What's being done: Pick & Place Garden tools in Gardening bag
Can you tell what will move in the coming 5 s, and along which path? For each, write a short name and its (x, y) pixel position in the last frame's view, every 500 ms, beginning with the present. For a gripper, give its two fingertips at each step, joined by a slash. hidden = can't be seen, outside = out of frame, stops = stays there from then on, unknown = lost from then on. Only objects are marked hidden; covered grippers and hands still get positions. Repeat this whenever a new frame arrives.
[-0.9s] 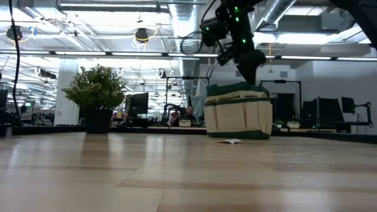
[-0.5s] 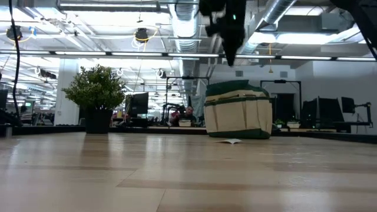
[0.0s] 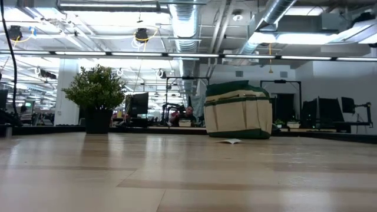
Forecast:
left gripper: outside outside outside outside (90, 18)/(90, 16) (91, 39)/(90, 37) (91, 61)/(91, 58) stops
right gripper: outside outside outside outside (287, 19)/(288, 17) (285, 43)/(286, 41) (283, 67)/(284, 65) (283, 69)/(284, 67) stops

